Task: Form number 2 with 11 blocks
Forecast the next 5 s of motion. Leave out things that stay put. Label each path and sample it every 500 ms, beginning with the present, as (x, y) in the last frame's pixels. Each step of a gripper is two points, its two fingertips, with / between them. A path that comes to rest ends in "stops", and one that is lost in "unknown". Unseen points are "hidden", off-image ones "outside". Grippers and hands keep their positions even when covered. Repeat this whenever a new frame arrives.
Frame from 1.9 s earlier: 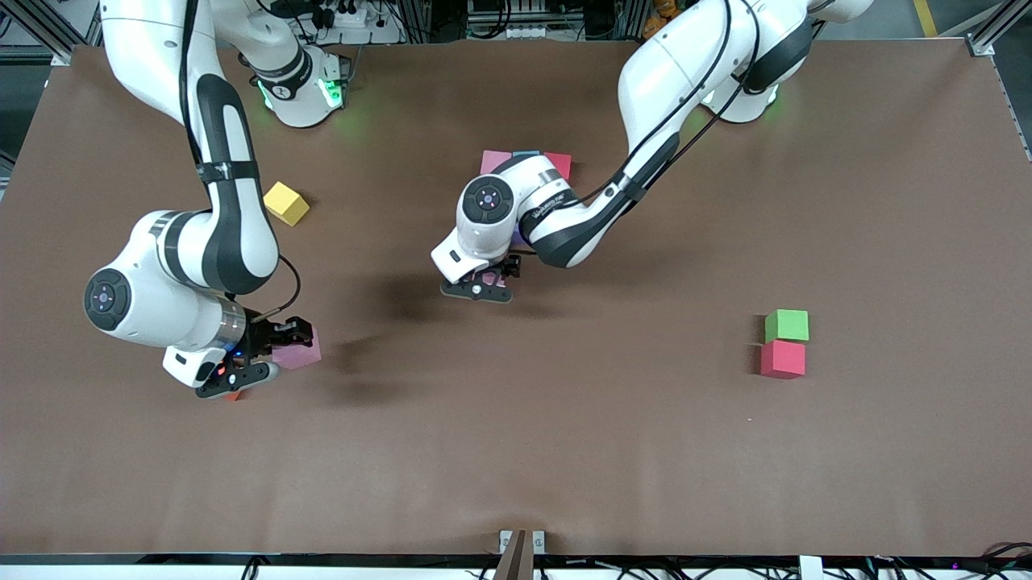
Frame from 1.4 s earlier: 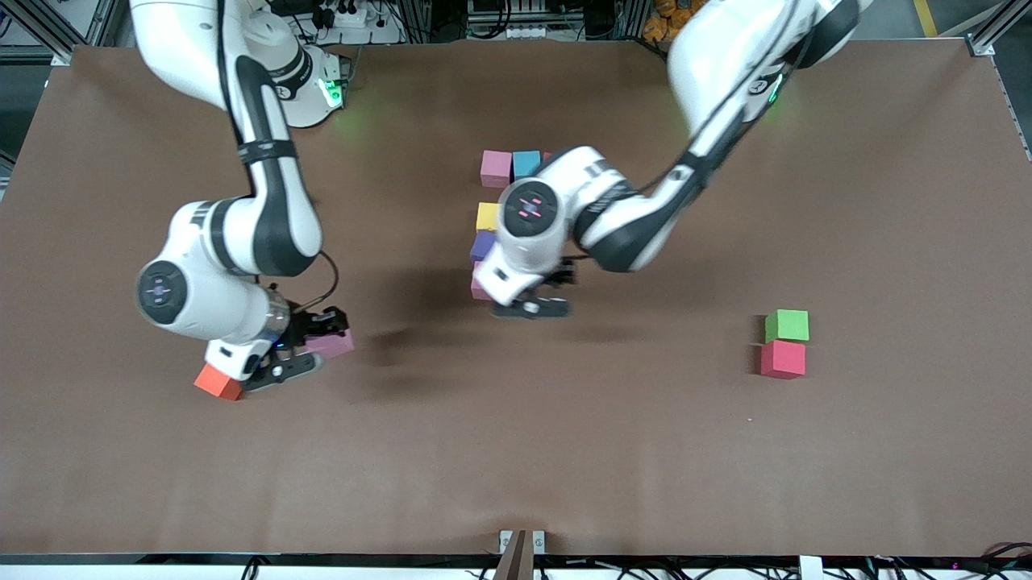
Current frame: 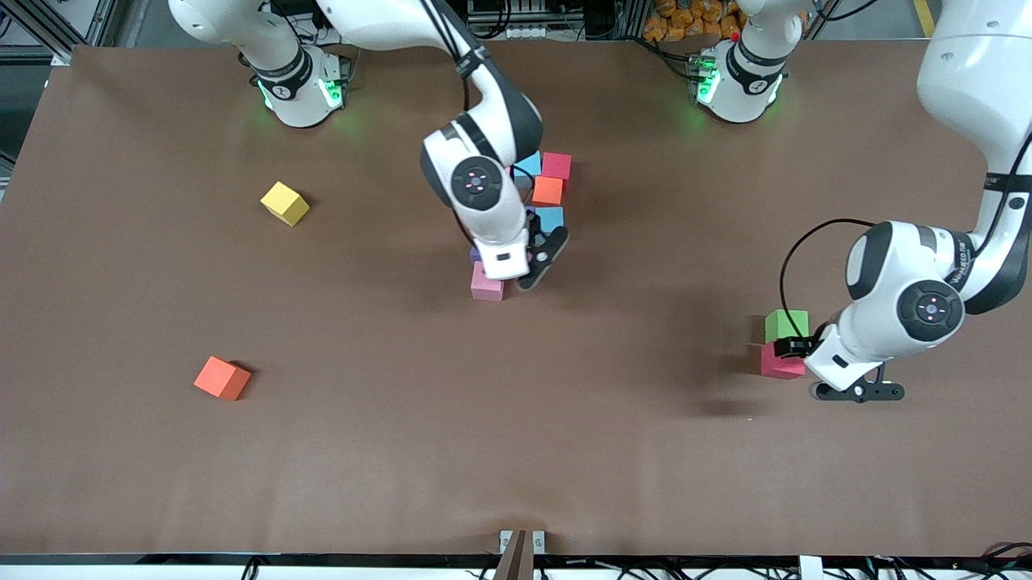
red block: (782, 359) (782, 359) (782, 359) (782, 359) (782, 359) (782, 359) (769, 352) (751, 343) (722, 332) (681, 318) (641, 304)
robot's left gripper: (785, 355)/(834, 354) (765, 363)/(812, 367) (764, 362)/(811, 368) (767, 361)/(811, 368) (772, 363)/(800, 367) (776, 365)/(803, 368) (760, 346)/(784, 345) (747, 346)/(769, 339) (714, 346)/(733, 331) (682, 342)/(698, 320) (642, 320)/(653, 293)
robot's right gripper: (513, 270)/(529, 248) (527, 289)/(534, 265) (520, 300)/(524, 275) (515, 302)/(518, 278) (511, 303)/(514, 279) (512, 302)/(514, 278) (513, 296)/(515, 272) (513, 294)/(516, 270) (507, 297)/(513, 258) (512, 295)/(518, 255) (479, 298)/(491, 255)

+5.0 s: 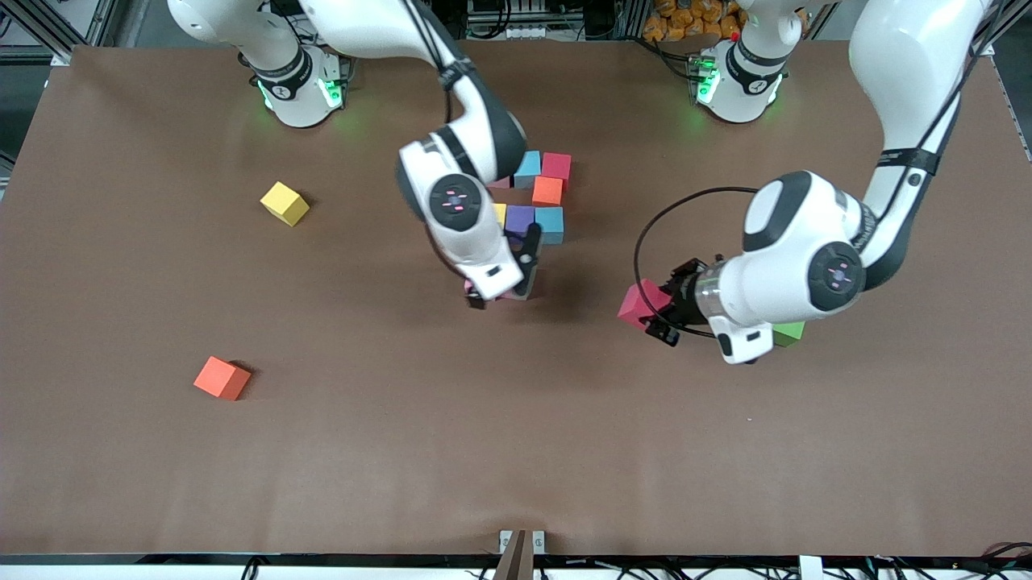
red block: (642, 304) (610, 297) (575, 290) (561, 287) (556, 286) (552, 286) (549, 285) stops
robot's left gripper: (643, 321)/(654, 294) (612, 312)/(619, 285) (575, 304)/(578, 279) (563, 296)/(565, 272) (561, 301)/(563, 278) (551, 295)/(552, 272) (551, 295)/(552, 272) (546, 294)/(548, 271) (544, 295)/(545, 272) (543, 302)/(546, 263) (541, 308)/(544, 268)
robot's right gripper: (482, 298)/(493, 254) (341, 338)/(372, 296) (217, 342)/(264, 315) (113, 305)/(168, 289) (88, 285)/(149, 273) (82, 272)/(145, 262) (91, 267)/(153, 255) stops

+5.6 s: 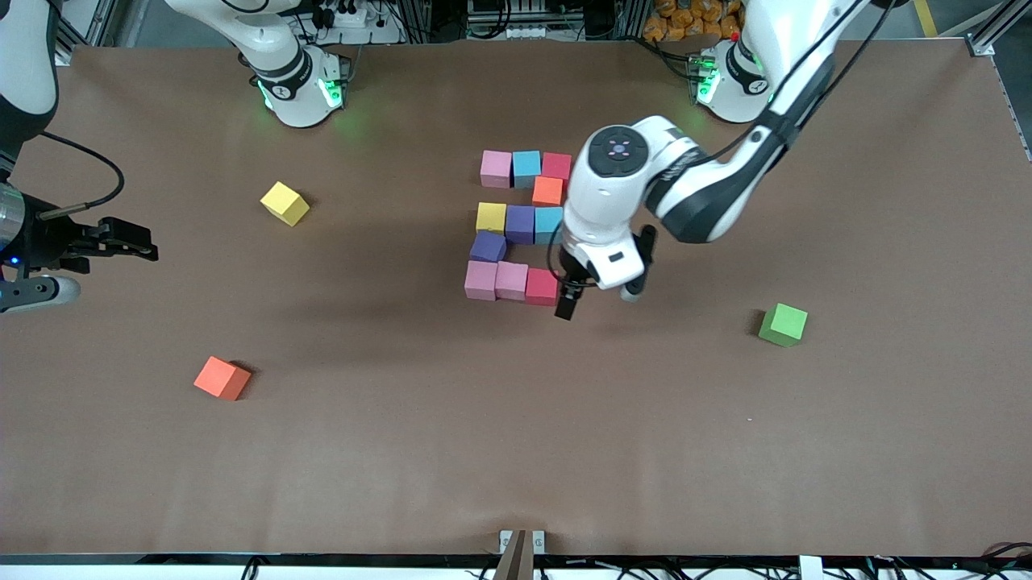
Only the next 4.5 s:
robot's left gripper: (563, 313)/(576, 272) (598, 314)/(627, 277) (662, 317)/(702, 284) (730, 299)/(784, 276) (805, 282)/(865, 266) (834, 252)/(899, 243) (845, 221)/(914, 221) (841, 216)/(909, 219) stops
robot's right gripper: (92, 266)/(155, 255) (101, 262)/(163, 252) (104, 259)/(167, 250) (105, 259)/(168, 250) (106, 259)/(168, 249) (106, 259)/(168, 249) (106, 259)/(168, 249) (109, 258)/(172, 248) stops

